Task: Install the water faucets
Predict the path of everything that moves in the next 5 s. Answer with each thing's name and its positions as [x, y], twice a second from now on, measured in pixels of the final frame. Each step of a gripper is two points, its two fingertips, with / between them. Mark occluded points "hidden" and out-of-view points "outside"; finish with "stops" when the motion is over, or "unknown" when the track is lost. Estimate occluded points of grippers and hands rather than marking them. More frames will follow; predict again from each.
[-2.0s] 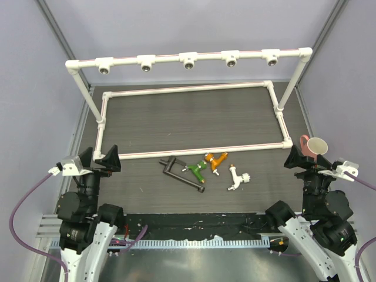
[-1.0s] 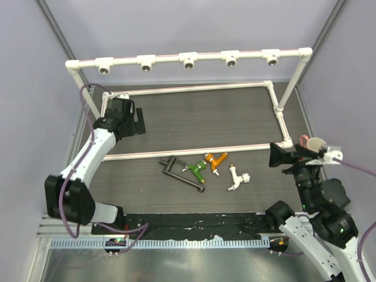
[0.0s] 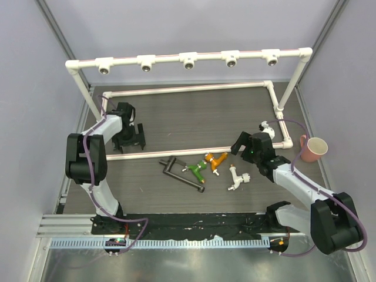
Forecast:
white pipe frame: [189, 104] [187, 103] [181, 103] [180, 107] [179, 108] [170, 111] [152, 118] [151, 119] [151, 118] stops
dark metal long-spout faucet: [180, 172] [180, 172] [180, 174] [182, 178] [182, 178] [182, 179] [184, 185] stops
robot's left gripper: [124, 153]/[142, 149] [124, 156]/[143, 153] [124, 158]/[143, 155] [124, 163]/[143, 159] [110, 148]/[129, 142] [92, 153]/[107, 142] [87, 158]/[99, 142] [107, 155]/[120, 140] [127, 158]/[144, 150] [139, 158]/[156, 156] [151, 172]/[170, 172]
robot's right gripper: [232, 148]/[249, 155] [234, 140]/[248, 150] [228, 135]/[242, 143] [228, 127]/[244, 132] [234, 131]/[251, 135] [234, 138]/[251, 141] [235, 140]/[251, 144] [239, 151]/[254, 160] [234, 141]/[247, 150] [232, 134]/[246, 142] [232, 123]/[246, 130]

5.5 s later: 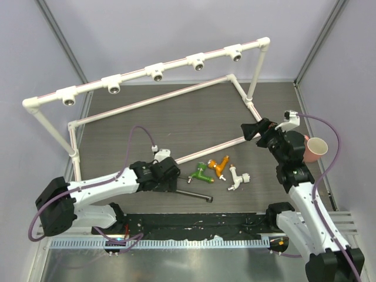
dark metal long-spout faucet: [184, 186] [184, 186] [187, 187] [183, 173] [176, 159] [175, 152] [174, 150] [176, 151] [194, 147] [208, 138] [200, 142]
robot's left gripper: [155, 186]/[172, 187] [167, 185]/[175, 185] [171, 185]/[176, 186] [165, 168]/[170, 168] [160, 156]/[166, 156] [160, 148]/[165, 148] [158, 148]/[164, 147] [156, 148]/[162, 147] [145, 134]/[166, 134] [153, 139]/[174, 138] [173, 139]/[189, 138]
robot's right gripper: [243, 125]/[259, 129] [243, 137]/[259, 141] [242, 138]/[258, 142] [233, 143]/[246, 143] [214, 151]/[223, 146] [187, 168]/[195, 162] [183, 163]/[189, 159] [182, 161]/[185, 158] [204, 150]/[209, 149] [216, 145]/[220, 145] [212, 148]/[215, 147]

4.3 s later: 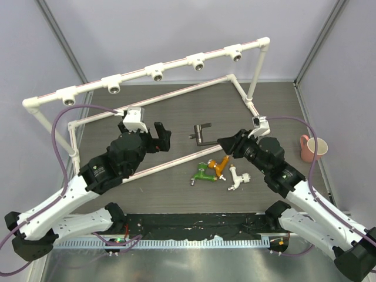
dark metal long-spout faucet: [212, 136] [204, 140] [196, 145] [194, 145] [192, 147] [188, 146] [186, 148] [187, 152] [187, 156] [208, 143] [233, 121]
robot's left gripper: [147, 130]/[170, 131] [165, 141]/[183, 138] [173, 136]/[187, 136] [182, 138]/[188, 140] [183, 140]/[185, 141] [177, 136]/[181, 138] [173, 138]/[176, 141] [172, 142]/[175, 145] [174, 147]/[177, 151] [157, 125]/[172, 134] [123, 87]/[148, 83]
robot's right gripper: [219, 140]/[223, 140] [214, 147]/[218, 147] [211, 148]/[213, 146] [210, 148]/[211, 146] [209, 149]/[211, 146] [214, 144]/[225, 136] [201, 144]/[210, 131] [183, 167]/[188, 155] [186, 170]/[187, 165] [206, 154]/[209, 150] [232, 126]/[239, 124]

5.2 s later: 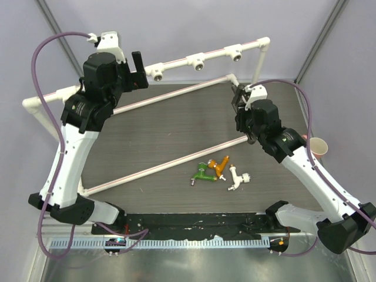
dark metal long-spout faucet: [243, 112] [247, 104] [246, 103] [245, 100] [247, 93] [250, 86] stops
robot's left gripper: [119, 75]/[146, 72] [103, 73]/[131, 76] [102, 90]/[126, 88] [109, 89]/[127, 87] [110, 92]/[121, 90] stops
robot's right gripper: [237, 118]/[244, 117] [240, 110]/[247, 109] [239, 109]/[246, 108] [239, 106]/[246, 105] [237, 100]/[244, 99] [244, 92]/[251, 91] [239, 94]/[245, 92] stops

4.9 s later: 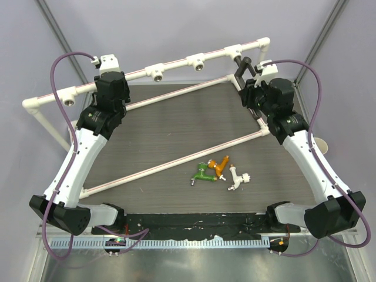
dark metal long-spout faucet: [248, 85] [247, 85] [247, 84] [246, 83] [245, 80] [244, 79] [243, 79] [243, 79] [243, 80] [244, 82] [245, 83]
robot's right gripper: [240, 92]/[247, 90] [239, 92]/[246, 90] [239, 91]/[246, 90] [238, 90]/[244, 90] [237, 83]/[240, 85] [235, 79]/[236, 83] [236, 77]/[234, 81] [236, 77]/[234, 81] [237, 77]/[236, 82] [242, 73]/[240, 77] [250, 63]/[247, 70]

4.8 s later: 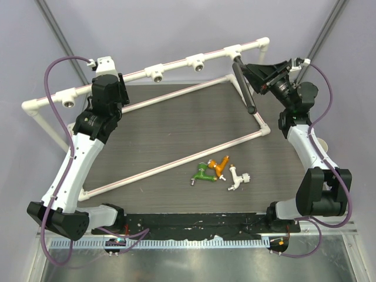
dark metal long-spout faucet: [245, 83] [245, 82] [245, 82] [246, 81] [246, 81] [245, 75] [250, 75] [252, 76] [254, 77] stops
robot's right gripper: [248, 66]/[245, 72] [249, 66]/[252, 74] [248, 81]/[267, 78] [239, 115]/[259, 103] [247, 106]/[255, 102] [246, 99]/[255, 96] [253, 88]/[261, 89] [260, 81]/[266, 85] [260, 78]/[279, 85] [250, 55]/[267, 60] [248, 59]/[263, 65]

